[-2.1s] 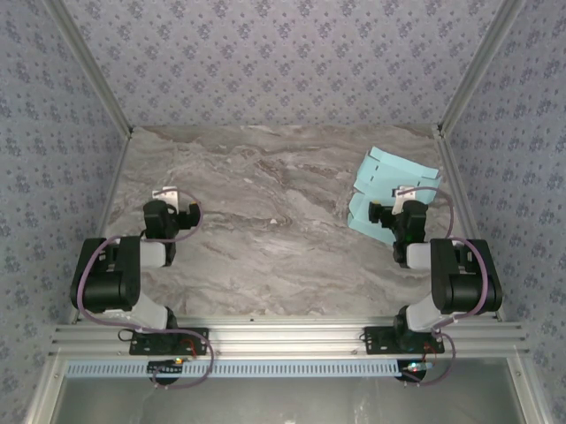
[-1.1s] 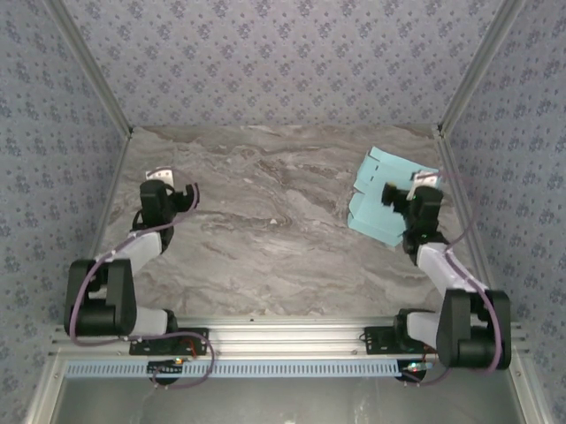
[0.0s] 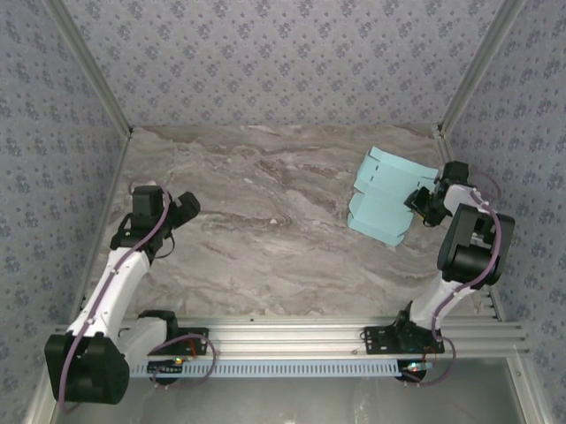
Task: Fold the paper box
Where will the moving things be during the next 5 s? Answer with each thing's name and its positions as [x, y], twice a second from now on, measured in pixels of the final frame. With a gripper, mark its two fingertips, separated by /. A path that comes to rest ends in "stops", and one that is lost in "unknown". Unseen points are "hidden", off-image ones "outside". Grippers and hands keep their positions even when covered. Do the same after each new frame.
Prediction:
light blue paper box: [391, 194] [372, 191] [316, 206] [291, 219] [285, 227] [287, 228] [290, 229] [290, 230] [292, 228] [297, 228] [302, 229]
robot's left gripper: [164, 219]/[190, 202] [173, 221]/[197, 203] [200, 218]/[223, 203] [237, 220]/[256, 212] [238, 218]/[248, 216] [245, 215]/[245, 215] [246, 216]/[246, 216] [246, 217]/[246, 217] [246, 216]/[246, 216] [248, 217]/[248, 217] [255, 216]/[255, 216]
robot's right gripper: [408, 205]/[419, 214] [402, 200]/[404, 201] [343, 204]/[343, 204] [323, 220]/[323, 220] [317, 226]/[317, 226] [315, 227]/[326, 225] [271, 227]/[290, 216] [255, 244]/[276, 232] [268, 235]/[288, 228] [273, 235]/[288, 232] [278, 233]/[289, 232]

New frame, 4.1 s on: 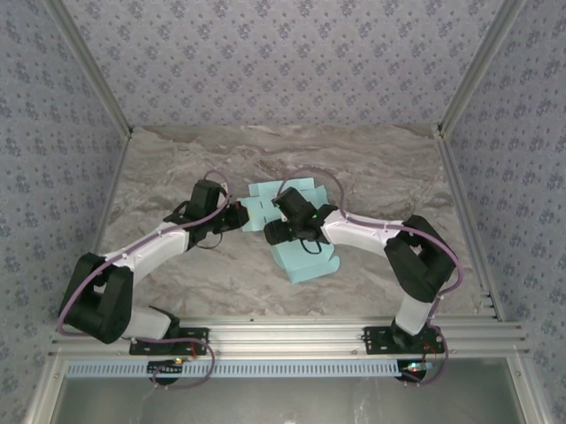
light blue paper box: [293, 227] [298, 228] [300, 231] [291, 240] [289, 237] [294, 235] [295, 227] [291, 215] stops
robot's left gripper: [247, 215]/[247, 215] [249, 217]/[249, 217] [254, 216]/[254, 216] [248, 226]/[248, 226] [248, 221]/[248, 221] [243, 220]/[244, 220] [238, 218]/[256, 221] [212, 218]/[231, 217] [222, 198]/[241, 200] [237, 208]/[255, 212] [245, 216]/[262, 221]
robot's right gripper: [271, 233]/[290, 227] [274, 235]/[287, 232] [278, 230]/[290, 230] [276, 186]/[292, 202] [275, 187]/[279, 202] [278, 196]/[279, 196] [283, 198]/[283, 199] [274, 190]/[274, 191] [272, 195]/[272, 196] stops

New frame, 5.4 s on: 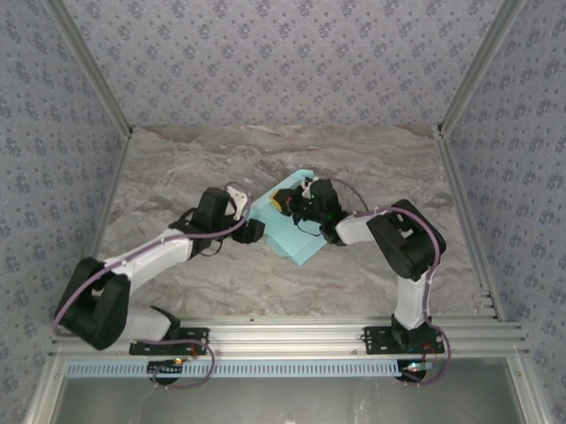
robot's left gripper: [244, 220]/[262, 227] [238, 239]/[259, 252] [238, 224]/[257, 242] [238, 217]/[255, 231] [251, 228]/[262, 238] [259, 223]/[266, 229] [265, 226]/[272, 232] [261, 219]/[272, 228] [250, 211]/[272, 229] [252, 221]/[272, 242] [260, 223]/[272, 237]
robot's right gripper: [271, 197]/[271, 197] [273, 197]/[273, 197] [274, 197]/[274, 198] [279, 199]/[279, 199] [280, 199]/[280, 199] [279, 200]/[279, 200] [277, 201]/[277, 202] [276, 201]/[276, 201] [273, 207]/[273, 207] [273, 210]/[273, 210] [272, 212]/[272, 212]

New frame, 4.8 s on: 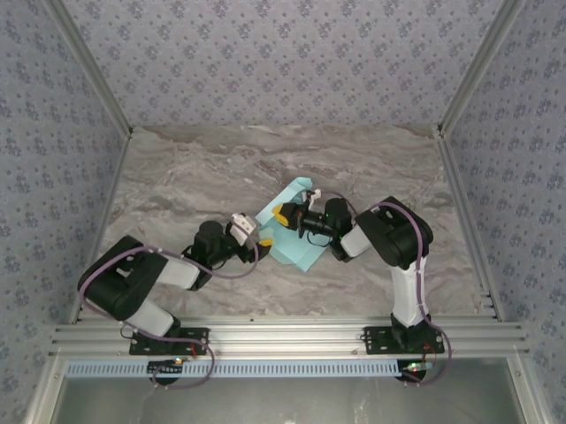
light blue paper box: [296, 223] [297, 224] [298, 226] [299, 228] [300, 229] [298, 224] [304, 213] [309, 218] [312, 225] [314, 223] [316, 217]
robot's left gripper: [256, 222]/[271, 240] [263, 222]/[275, 234] [264, 221]/[276, 230] [268, 220]/[277, 227] [270, 219]/[279, 227] [270, 207]/[277, 215] [278, 204]/[285, 210] [278, 203]/[286, 207] [283, 218]/[291, 225] [284, 209]/[293, 213] [286, 215]/[294, 216]
robot's right gripper: [273, 211]/[273, 211] [272, 213]/[272, 213] [272, 213]/[272, 214] [277, 215]/[280, 220] [309, 201]/[320, 199] [337, 202]/[354, 195] [305, 230]/[315, 214] [296, 229]/[304, 214] [306, 213]/[318, 208] [294, 219]/[305, 219] [295, 238]/[302, 228]

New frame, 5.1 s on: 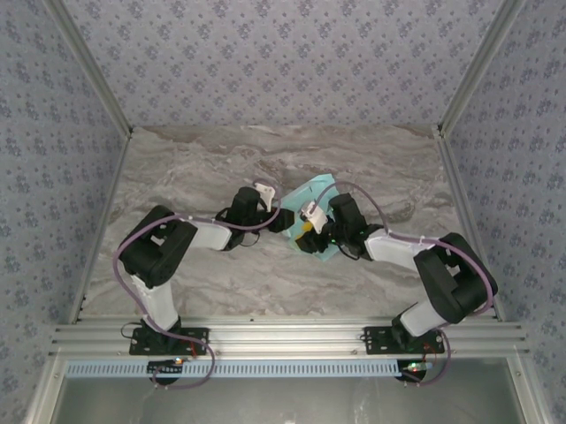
light blue paper box: [317, 216] [316, 213] [317, 211] [318, 208] [315, 208] [308, 212] [297, 216] [302, 223] [301, 223] [293, 217] [288, 214]
robot's left gripper: [286, 214]/[295, 216] [288, 215]/[296, 214] [289, 215]/[297, 214] [286, 217]/[298, 214] [273, 207]/[286, 200] [261, 211]/[276, 204] [261, 219]/[274, 217] [265, 228]/[278, 229] [264, 230]/[277, 230] [254, 226]/[272, 224] [243, 211]/[259, 208]
robot's right gripper: [295, 239]/[302, 229] [289, 236]/[296, 227] [288, 231]/[292, 226] [291, 229]/[292, 227] [292, 231]/[293, 230] [288, 236]/[288, 235] [276, 242]/[277, 240] [272, 247]/[275, 238] [267, 242]/[271, 231] [265, 236]/[267, 231] [266, 241]/[267, 237]

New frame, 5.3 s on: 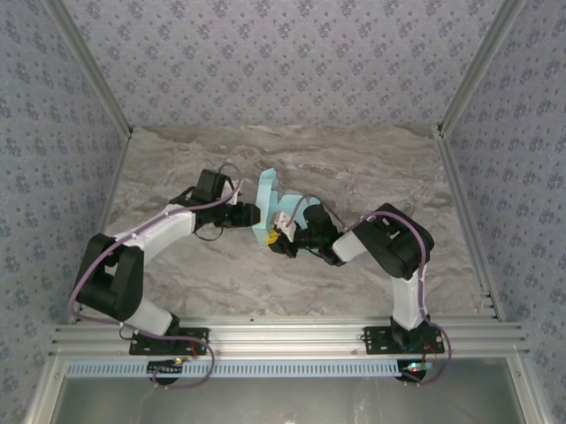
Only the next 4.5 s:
light blue paper box: [287, 215] [288, 216] [286, 216] [284, 216] [281, 221] [278, 223] [274, 223] stops
robot's left gripper: [248, 219]/[259, 218] [255, 217]/[266, 218] [258, 216]/[269, 218] [255, 218]/[266, 219] [246, 224]/[257, 225] [244, 226]/[255, 226] stops
robot's right gripper: [265, 242]/[266, 238] [262, 243]/[265, 234] [264, 243]/[266, 234] [262, 240]/[262, 237] [250, 250]/[251, 241] [249, 245]/[249, 243] [253, 253]/[253, 245] [250, 251]/[250, 250] [251, 257]/[250, 251] [250, 252]/[250, 246]

